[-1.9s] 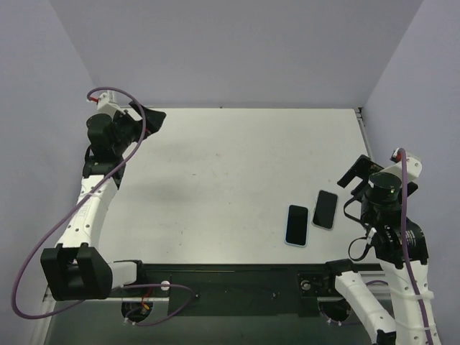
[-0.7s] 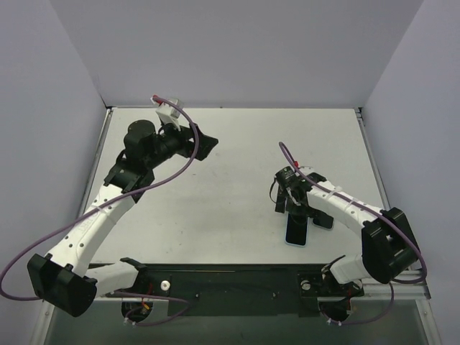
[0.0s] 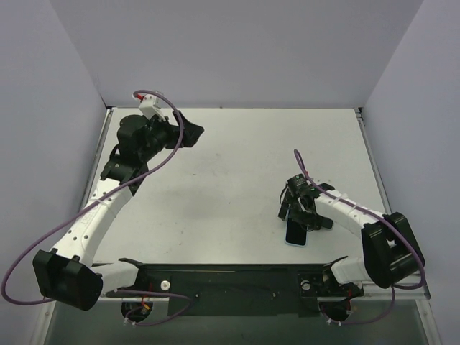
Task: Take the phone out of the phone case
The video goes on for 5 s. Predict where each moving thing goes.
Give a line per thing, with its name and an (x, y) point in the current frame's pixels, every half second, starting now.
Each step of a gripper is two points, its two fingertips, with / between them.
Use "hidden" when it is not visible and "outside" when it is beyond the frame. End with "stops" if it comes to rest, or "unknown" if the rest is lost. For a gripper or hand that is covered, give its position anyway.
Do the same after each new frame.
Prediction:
black smartphone: (297, 225) (293, 224) (288, 213) (276, 185) (260, 171) (252, 168) (246, 167) (255, 182) (262, 197) (265, 206) (263, 210)
light blue phone case: (297, 226) (293, 224) (288, 213) (276, 185) (260, 170) (252, 168) (246, 167) (255, 181) (262, 197) (265, 206) (263, 210)
robot's left gripper: (181, 128)/(202, 128) (186, 130)/(205, 131) (199, 132)/(214, 134) (231, 154)/(245, 160) (239, 167)/(253, 175) (238, 170)/(243, 172) (238, 172)/(240, 174) (248, 185)/(250, 187) (253, 200)/(253, 202) (254, 207)/(254, 209) (252, 208)/(252, 211)
robot's right gripper: (285, 220)/(309, 228) (284, 220)/(303, 226) (281, 208)/(298, 218) (275, 173)/(281, 190) (261, 153)/(259, 171) (249, 152)/(245, 171) (248, 173)/(257, 190) (276, 197)/(299, 194) (269, 203)/(286, 194) (265, 206)/(271, 201) (262, 209)/(263, 207)

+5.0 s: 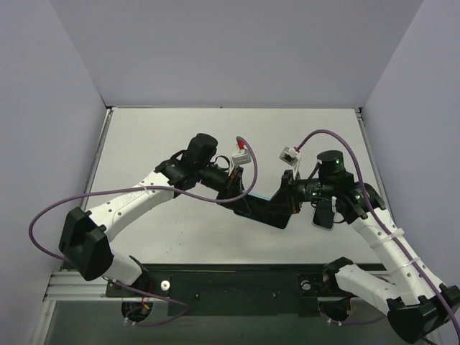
black smartphone: (263, 210) (262, 186) (261, 172) (258, 165) (249, 158) (231, 144) (223, 143) (215, 142) (218, 147) (217, 152) (216, 155)
light blue phone case: (263, 210) (262, 186) (261, 172) (258, 165) (249, 158) (231, 144) (223, 143) (215, 142) (218, 147) (217, 152) (216, 155)
robot's left gripper: (252, 208)/(252, 211) (241, 159)/(247, 164) (242, 156)/(247, 154) (246, 156)/(251, 152) (254, 149)/(255, 147) (234, 134)/(234, 133) (213, 126)/(213, 124) (216, 132)/(216, 130) (221, 139)/(221, 137) (219, 140)/(219, 138) (218, 143)/(218, 141)
robot's right gripper: (262, 210)/(264, 208) (262, 181)/(263, 182) (259, 171)/(260, 172) (258, 164)/(260, 165) (253, 160)/(253, 161) (241, 151)/(250, 157) (229, 156)/(235, 159) (225, 153)/(226, 154) (229, 162)/(229, 166) (231, 175)/(231, 175) (227, 179)/(227, 179)

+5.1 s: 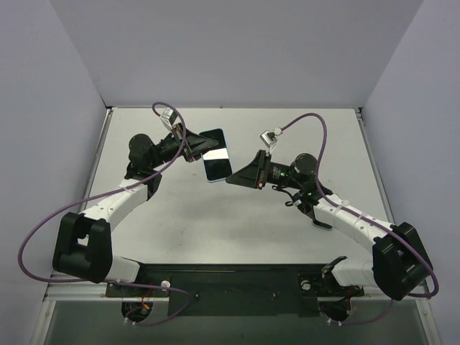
black smartphone: (216, 155) (214, 158) (210, 166) (208, 164) (206, 162) (206, 160) (206, 161) (205, 161) (204, 159) (205, 155) (211, 153)
light blue phone case: (216, 155) (214, 158) (210, 166) (208, 164) (206, 162) (206, 160) (206, 161) (205, 161) (204, 159) (205, 155) (211, 153)
robot's left gripper: (218, 143)/(218, 142) (218, 144)/(217, 143) (217, 153)/(216, 152) (223, 151)/(221, 150) (218, 147)/(217, 145) (212, 144)/(212, 143) (212, 146)/(212, 144) (211, 146)/(211, 145) (211, 144)/(211, 143) (211, 141)/(210, 140) (214, 148)/(214, 141)
robot's right gripper: (227, 179)/(227, 179) (225, 180)/(225, 180) (217, 198)/(218, 194) (213, 196)/(214, 192) (228, 192)/(240, 188) (233, 185)/(240, 186) (215, 179)/(217, 181) (217, 182)/(219, 184) (215, 181)/(217, 183) (207, 174)/(210, 176) (212, 169)/(213, 170)

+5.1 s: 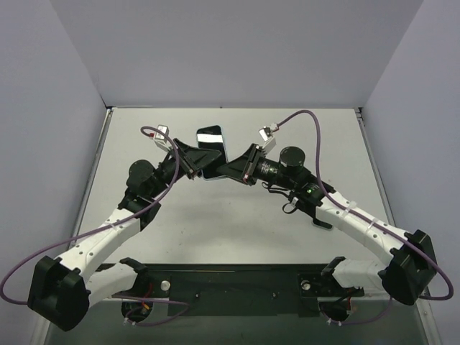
black smartphone: (213, 152) (226, 146) (236, 141) (239, 140) (244, 136) (251, 138) (284, 145) (324, 135) (329, 120) (324, 123) (323, 128)
light blue phone case: (213, 152) (226, 147) (236, 142) (241, 140) (253, 129) (264, 166) stops
robot's left gripper: (218, 156)/(219, 150) (230, 166)/(230, 164) (231, 164)/(231, 164) (231, 163)/(232, 165) (220, 171)/(220, 171) (210, 172)/(218, 173) (224, 183)/(235, 179) (226, 192)/(237, 191) (227, 194)/(237, 194) (230, 196)/(240, 196) (230, 196)/(240, 195)
robot's right gripper: (218, 169)/(219, 169) (236, 162)/(237, 163) (238, 158)/(238, 160) (241, 156)/(240, 158) (249, 151)/(248, 153) (248, 156)/(247, 157) (285, 153)/(287, 155) (327, 135)/(328, 137) (326, 123)/(327, 125) (322, 132)/(325, 137) (324, 139)/(341, 150)

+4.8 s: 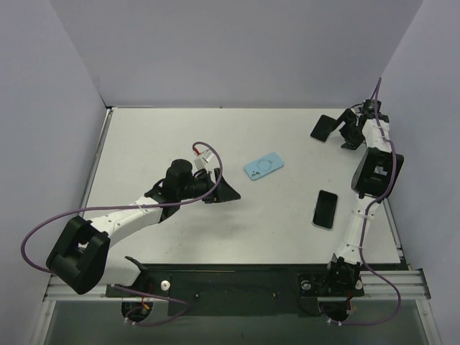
light blue phone case: (264, 166) (264, 166) (262, 167) (255, 169) (255, 169) (252, 165) (244, 165) (236, 167) (231, 171) (239, 185) (239, 183)
robot's left gripper: (230, 196)/(240, 196) (230, 195)/(240, 194) (224, 196)/(236, 192) (226, 176)/(234, 171) (234, 166)/(240, 162) (235, 163)/(240, 159) (235, 146)/(235, 145) (239, 149)/(239, 149) (240, 156)/(241, 156) (233, 160)/(247, 152) (184, 126)/(200, 123)
robot's right gripper: (327, 134)/(340, 147) (284, 137)/(301, 147) (269, 154)/(280, 162) (265, 162)/(275, 169) (265, 161)/(274, 166) (262, 156)/(270, 160) (252, 162)/(256, 163) (247, 172)/(265, 171) (241, 176)/(261, 173) (260, 179)/(273, 184) (241, 197)/(245, 200)

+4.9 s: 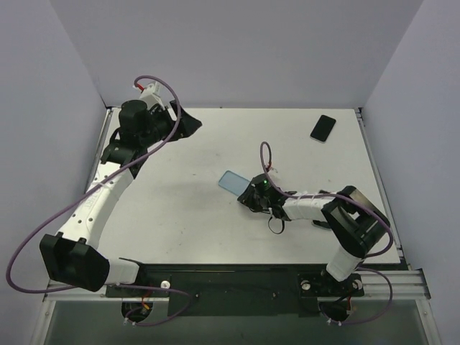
light blue phone case: (239, 186) (243, 168) stops
black smartphone in clear case: (325, 209) (325, 209) (325, 209) (325, 209) (324, 209) (323, 208) (317, 203) (304, 179) (269, 163) (247, 159) (241, 158)
robot's left gripper: (184, 126)/(200, 122) (173, 139)/(190, 137) (177, 137)/(193, 135) (180, 137)/(195, 135) (181, 136)/(196, 135) (181, 137)/(196, 135) (191, 141)/(203, 138) (219, 153)/(230, 155) (228, 158)/(239, 167) (228, 156)/(236, 164) (224, 156)/(234, 164)
robot's right gripper: (240, 199)/(244, 201) (250, 145)/(258, 149) (303, 178)/(326, 189) (316, 205)/(338, 218) (313, 206)/(333, 217) (312, 207)/(331, 216) (309, 205)/(325, 217) (301, 172)/(309, 188) (264, 152)/(264, 169) (243, 149)/(242, 166) (236, 150)/(235, 167)

